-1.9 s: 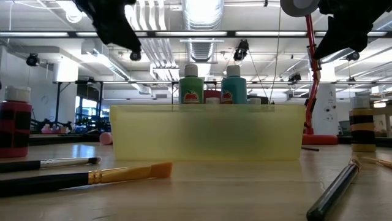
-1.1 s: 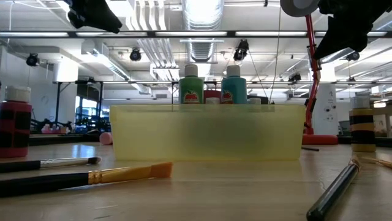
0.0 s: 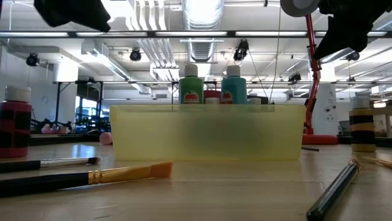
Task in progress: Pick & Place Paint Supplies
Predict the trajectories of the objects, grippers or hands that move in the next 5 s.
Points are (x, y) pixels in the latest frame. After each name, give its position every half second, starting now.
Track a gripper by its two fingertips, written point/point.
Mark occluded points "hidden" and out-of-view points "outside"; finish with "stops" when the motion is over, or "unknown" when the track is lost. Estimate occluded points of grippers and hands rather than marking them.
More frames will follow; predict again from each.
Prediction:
thin black paintbrush with silver ferrule: (47, 164) (47, 164) (47, 164) (47, 164) (47, 164) (47, 164) (47, 164) (49, 155) (54, 132) (81, 98) (123, 56)
robot's left gripper: (106, 28)/(106, 17) (86, 77)/(86, 71) (80, 106)/(80, 102) (74, 133)/(77, 131) (83, 151)/(88, 151) (93, 150)/(99, 150) (96, 163)/(101, 166) (98, 166)/(98, 166) (93, 150)/(93, 150) (121, 58)/(121, 58) (156, 7)/(156, 7)

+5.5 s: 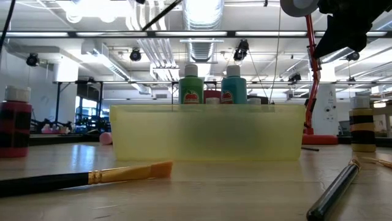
thin black paintbrush with silver ferrule: (164, 14) (184, 32) (204, 50) (214, 66) (217, 76) (218, 84) (216, 91) hidden hidden hidden hidden
robot's left gripper: outside outside (220, 23)/(220, 23) (225, 46)/(225, 46) (227, 58)/(227, 58) (229, 70)/(229, 70) (228, 82)/(228, 82) (227, 84)/(228, 83) (229, 75)/(231, 73) (235, 47)/(237, 44) (218, 18)/(218, 15)

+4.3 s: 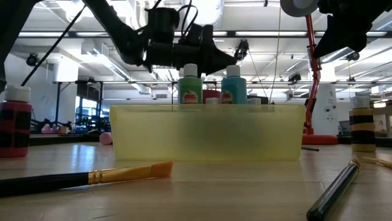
robot's left gripper: (234, 60)/(236, 58) (227, 28)/(228, 25) (198, 18)/(198, 16) (168, 31)/(169, 29) (137, 57)/(139, 58) (132, 83)/(134, 83) (133, 109)/(136, 109) (128, 118)/(130, 119) (122, 117)/(125, 118) (119, 117)/(129, 119) (116, 124)/(127, 126)

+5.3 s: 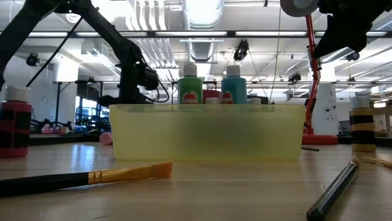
pink paint bottle with black stripes: (111, 138) (111, 138) (111, 138) (111, 138) (110, 138) (110, 138) (110, 138) (109, 137) (108, 136) (120, 131) (146, 110)
robot's left gripper: (119, 127)/(130, 128) (118, 130)/(129, 131) (116, 135)/(127, 137) (119, 137)/(126, 138) (119, 137)/(124, 138) (117, 137)/(124, 138) (114, 137)/(122, 138) (117, 138)/(122, 138) (116, 138)/(122, 139) (126, 127)/(131, 127) (159, 99)/(163, 97)

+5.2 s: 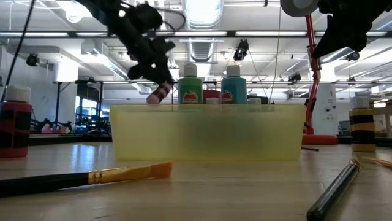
pink paint bottle with black stripes: (159, 94) (164, 61) (157, 54) (167, 71) (170, 91) (172, 105) (172, 110) (172, 114) (172, 114) (172, 114) (171, 118)
robot's left gripper: (169, 83)/(173, 81) (168, 44)/(169, 39) (162, 33)/(161, 28) (172, 50)/(172, 47) (177, 75)/(179, 74) (175, 82)/(178, 82) (173, 85)/(176, 84) (176, 90)/(179, 89) stops

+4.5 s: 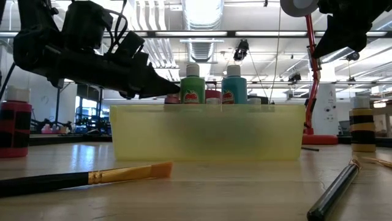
pink paint bottle with black stripes: (172, 114) (171, 118) (170, 122) (170, 124) stops
robot's left gripper: (176, 91)/(179, 90) (175, 91)/(179, 90) (165, 59)/(167, 58) (142, 66)/(141, 65) (146, 99)/(146, 99) (159, 122)/(159, 122) (163, 121)/(163, 121) (167, 118)/(167, 118) (155, 95)/(155, 95) (112, 1)/(111, 1) outside

